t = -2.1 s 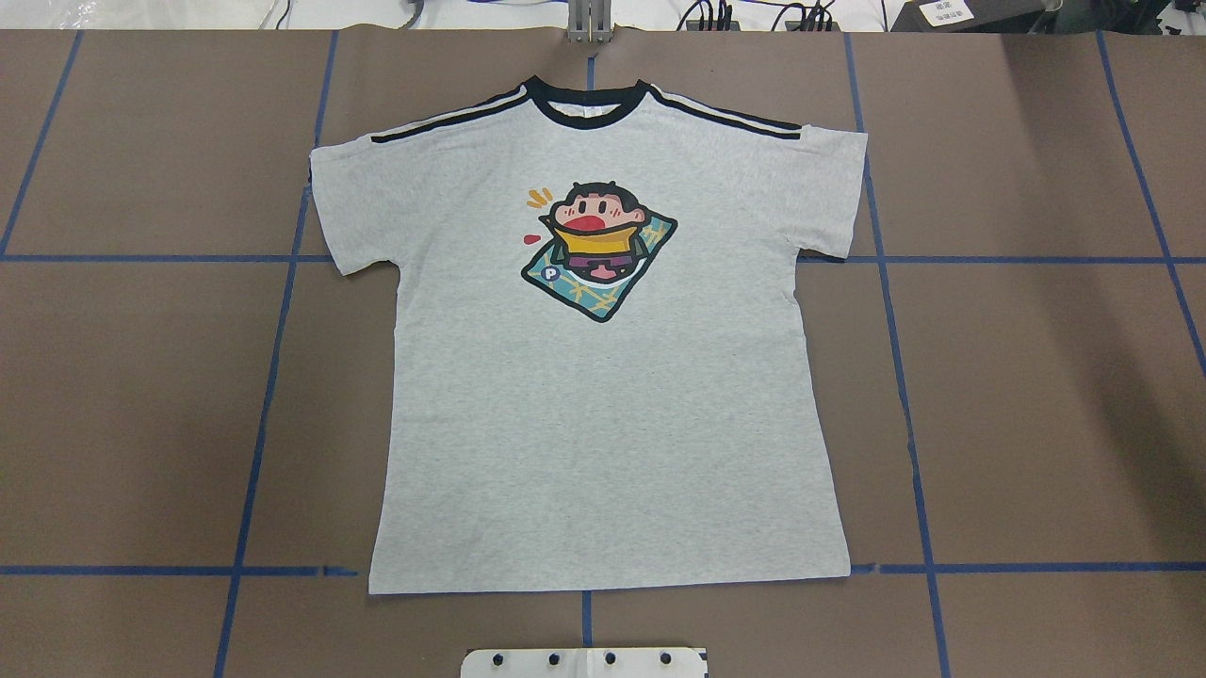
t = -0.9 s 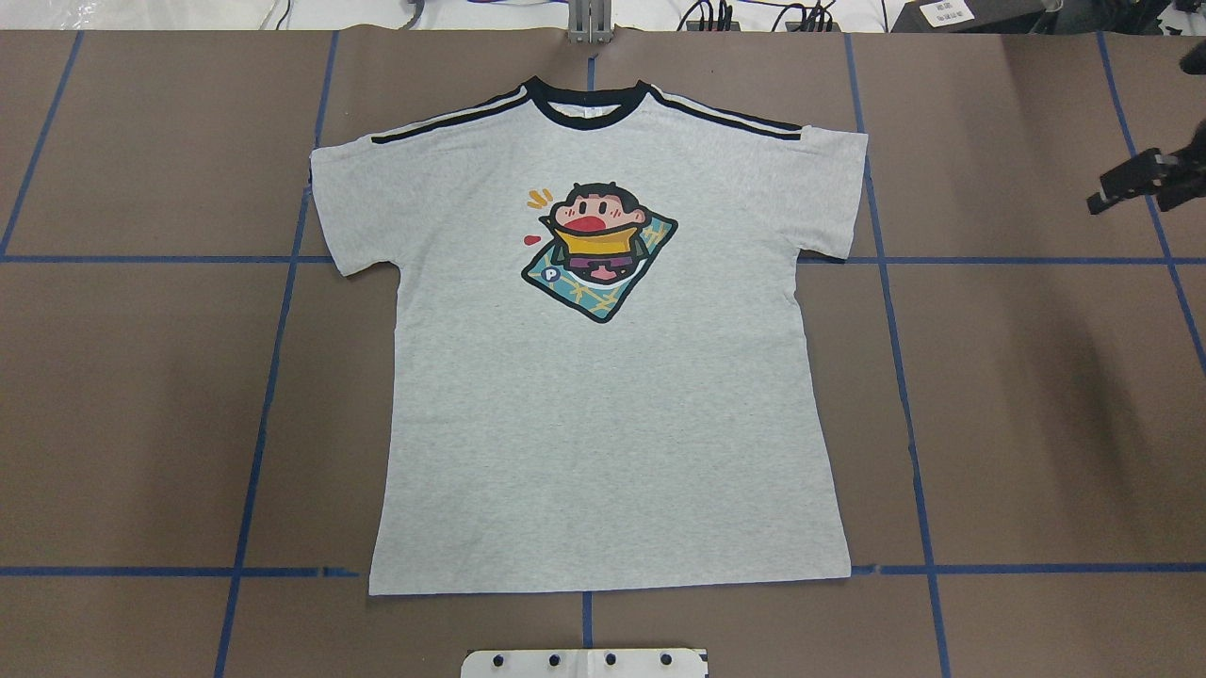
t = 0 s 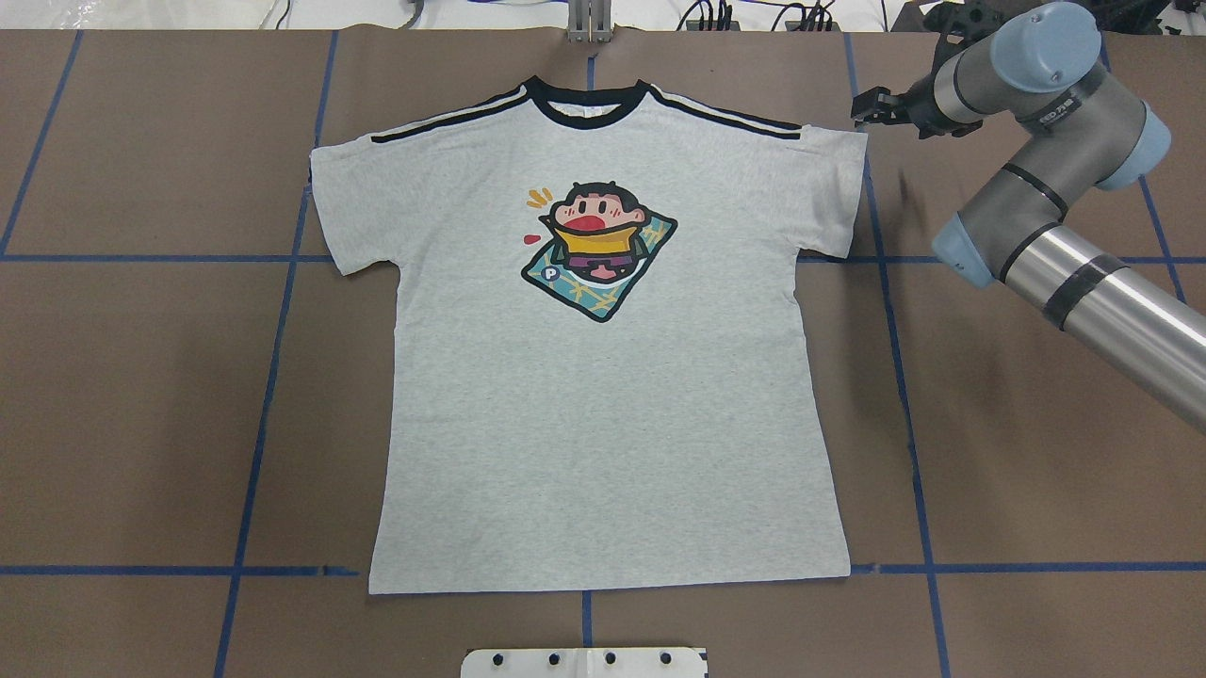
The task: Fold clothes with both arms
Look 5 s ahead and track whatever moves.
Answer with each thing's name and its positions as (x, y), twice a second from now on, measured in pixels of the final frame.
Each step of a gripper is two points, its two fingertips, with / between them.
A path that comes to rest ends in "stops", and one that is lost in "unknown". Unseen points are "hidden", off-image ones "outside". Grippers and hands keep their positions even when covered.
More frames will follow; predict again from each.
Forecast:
robot's left gripper: outside outside outside outside outside outside outside outside (53, 117)/(113, 134) (181, 148)/(239, 154) (224, 155)/(280, 155)
robot's right gripper: (859, 122)/(918, 132) (835, 114)/(889, 126) (835, 126)/(876, 135) (856, 135)/(857, 135) (788, 133)/(788, 133) (697, 132)/(698, 132) (703, 122)/(705, 122) (696, 99)/(741, 114) (770, 109)/(830, 133) (896, 143)/(965, 161) (945, 136)/(1015, 149)

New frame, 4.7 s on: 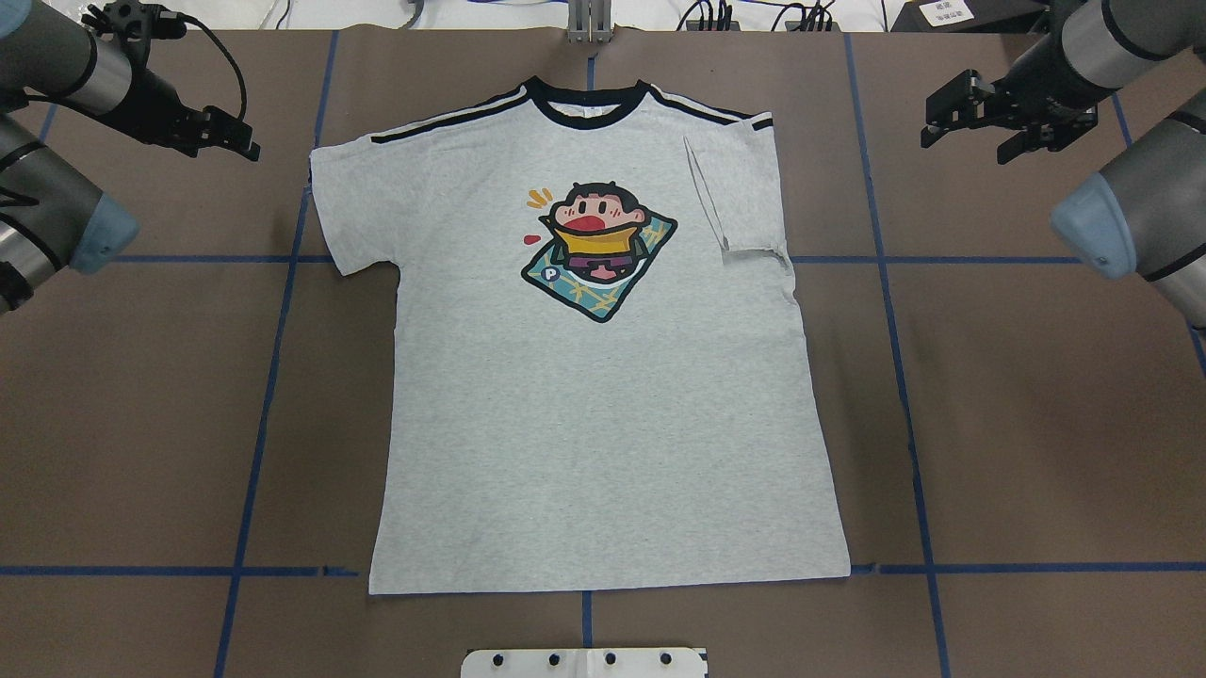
robot's left gripper: (202, 153)/(258, 157) (257, 154)/(311, 150) (286, 153)/(335, 148) (294, 149)/(335, 148) (311, 157)/(347, 157) (338, 152)/(339, 152) (365, 125)/(366, 125) (436, 122)/(437, 122) (450, 109)/(451, 109) (447, 103)/(475, 101) (443, 168)/(503, 165)
robot's right gripper: (926, 142)/(996, 157) (956, 122)/(1025, 135) (961, 112)/(1031, 126) (959, 111)/(1029, 125) (960, 112)/(1029, 126) (961, 113)/(1031, 127) (961, 115)/(1031, 129) (966, 123)/(1036, 138) (966, 127)/(1035, 143) (950, 129)/(1019, 144) (846, 171)/(917, 195)

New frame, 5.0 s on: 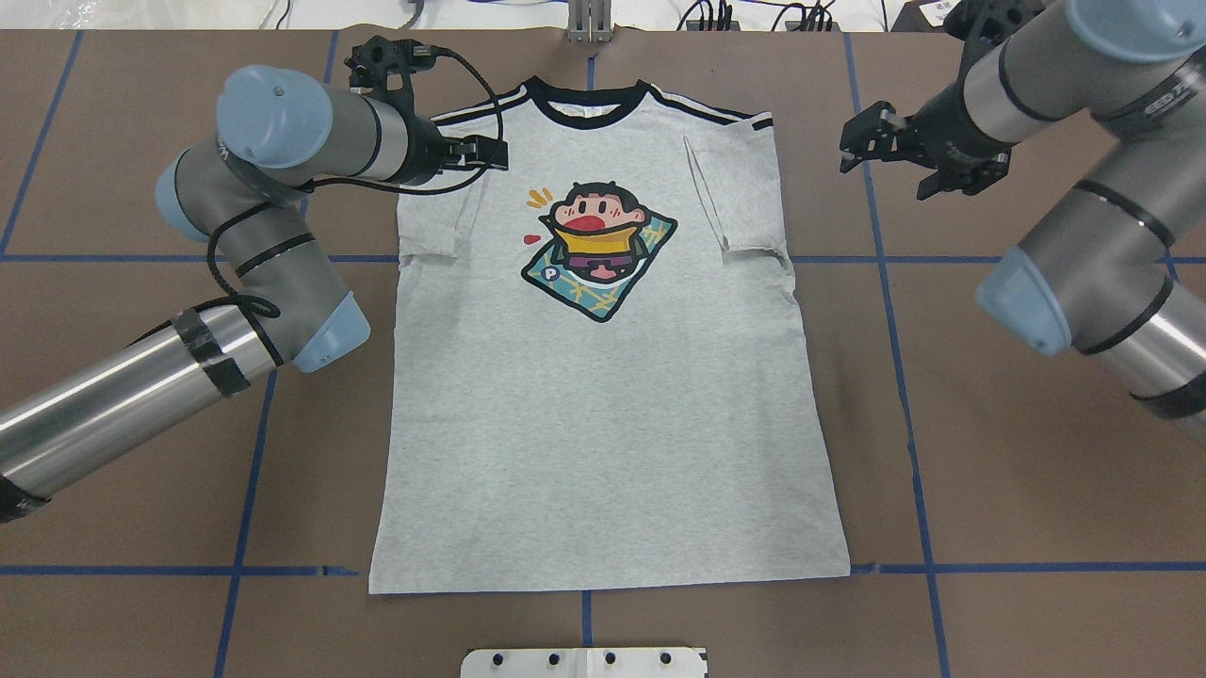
robot's left gripper: (443, 169)/(503, 166) (417, 216)/(475, 213) (407, 221)/(465, 219) (409, 219)/(468, 216) (409, 219)/(468, 217) (410, 220)/(468, 216) (409, 219)/(468, 215) (407, 218)/(465, 214) (408, 219)/(466, 212) (440, 259)/(497, 241) (415, 428)/(473, 408)
robot's right gripper: (844, 174)/(915, 198) (803, 298)/(870, 339) (805, 375)/(862, 429) (811, 460)/(858, 516) (805, 518)/(850, 574) (815, 530)/(860, 583) (820, 535)/(863, 585) (824, 545)/(857, 584) (839, 563)/(842, 567) (835, 563)/(835, 564) (840, 583)/(840, 583)

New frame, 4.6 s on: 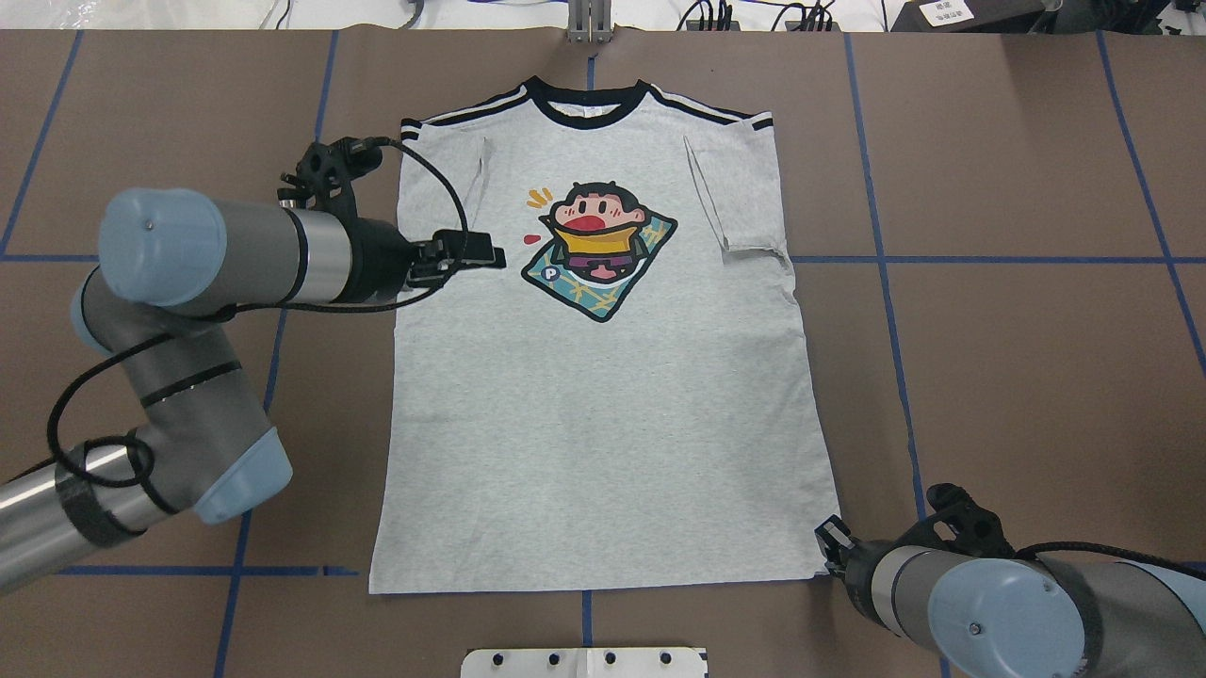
grey printed T-shirt: (603, 345) (606, 354) (609, 364) (611, 371) (612, 374) (612, 375) (612, 375) (612, 375) (614, 372) (611, 357) (610, 299)
robot's left gripper: (444, 283)/(502, 264) (405, 451)/(462, 430) (379, 525)/(443, 501) (366, 571)/(435, 544) (361, 597)/(427, 568) (359, 607)/(417, 581) (366, 607)/(408, 587) (390, 600)/(392, 599) (396, 617)/(397, 616) (391, 537)/(392, 537) (411, 328)/(412, 327)
robot's right gripper: (835, 564)/(835, 564) (842, 590)/(843, 591) (855, 615)/(855, 616) (857, 620)/(857, 620) (855, 626)/(855, 626) (854, 626)/(854, 626) (849, 620)/(850, 620) (848, 610)/(848, 610) (841, 612)/(841, 612) (848, 496)/(848, 496) (808, 325)/(808, 325)

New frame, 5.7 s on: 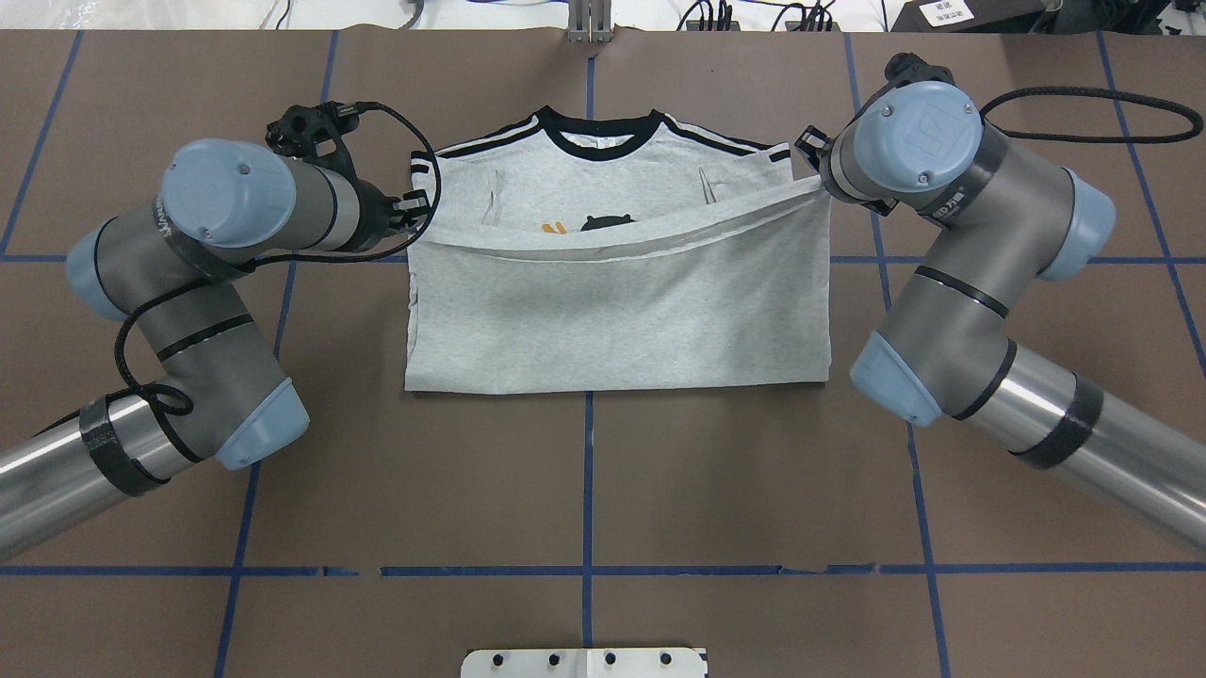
robot's left gripper: (408, 224)/(410, 224) (399, 197)/(401, 196) (399, 180)/(400, 179) (404, 164)/(405, 164) (389, 160)/(393, 159) (358, 157)/(411, 144) (374, 160)/(430, 138) (376, 170)/(428, 145) (375, 173)/(426, 148) stops
robot's right gripper: (830, 179)/(830, 179) (809, 162)/(809, 162) (797, 161)/(797, 161) (794, 161)/(794, 162) (793, 149)/(798, 152) (772, 145)/(815, 179) (776, 253)/(829, 297) (785, 312)/(837, 355) (786, 332)/(823, 363) (791, 340)/(813, 358) (799, 347)/(800, 348)

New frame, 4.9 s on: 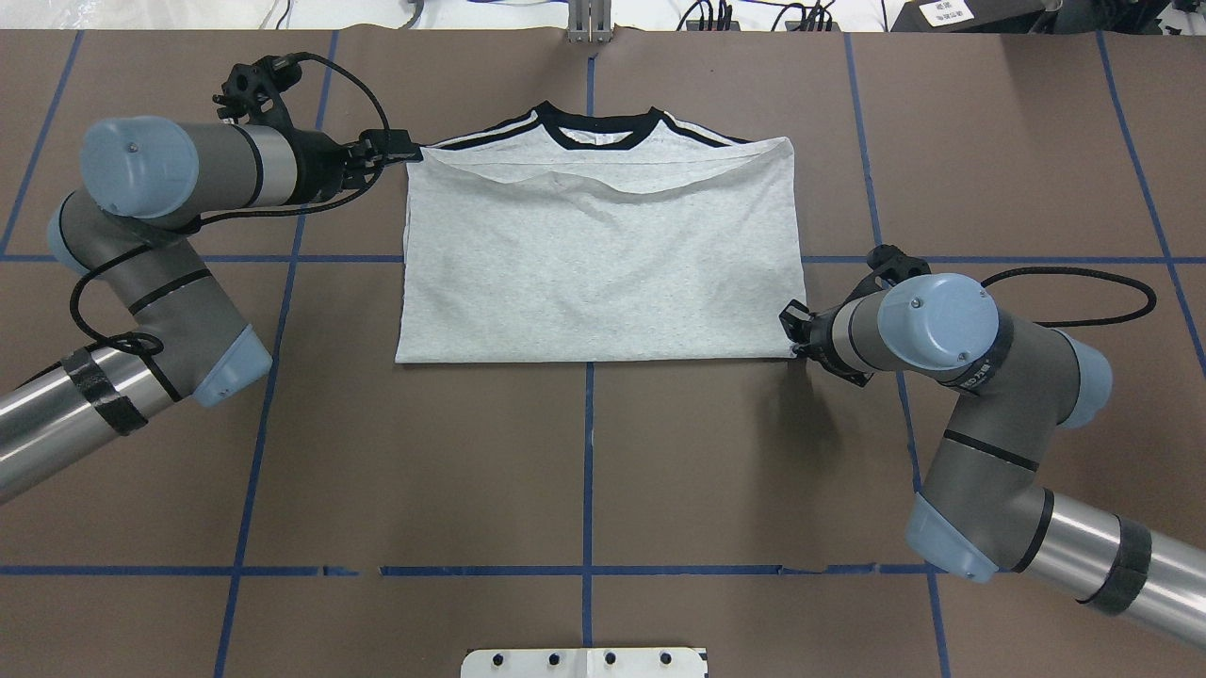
grey printed T-shirt: (601, 241) (609, 254) (636, 316) (667, 385) (697, 455) (697, 456) (697, 456) (697, 456) (690, 448) (648, 405) (609, 360)
robot's left gripper: (367, 178)/(418, 154) (376, 177)/(428, 152) (405, 270)/(453, 239) (446, 364)/(492, 334) (421, 418)/(480, 386) (424, 441)/(485, 410) (430, 439)/(483, 413) (434, 432)/(464, 417) (441, 391)/(443, 390) (433, 262)/(434, 261) (479, 134)/(480, 133)
robot's right gripper: (800, 348)/(801, 349) (810, 357)/(811, 358) (836, 501)/(838, 502) (834, 671)/(838, 674) (810, 594)/(862, 642) (785, 382)/(841, 440) (791, 349)/(846, 405) (792, 348)/(846, 403) (793, 346)/(847, 402) (794, 344)/(849, 399) (792, 332)/(846, 387)

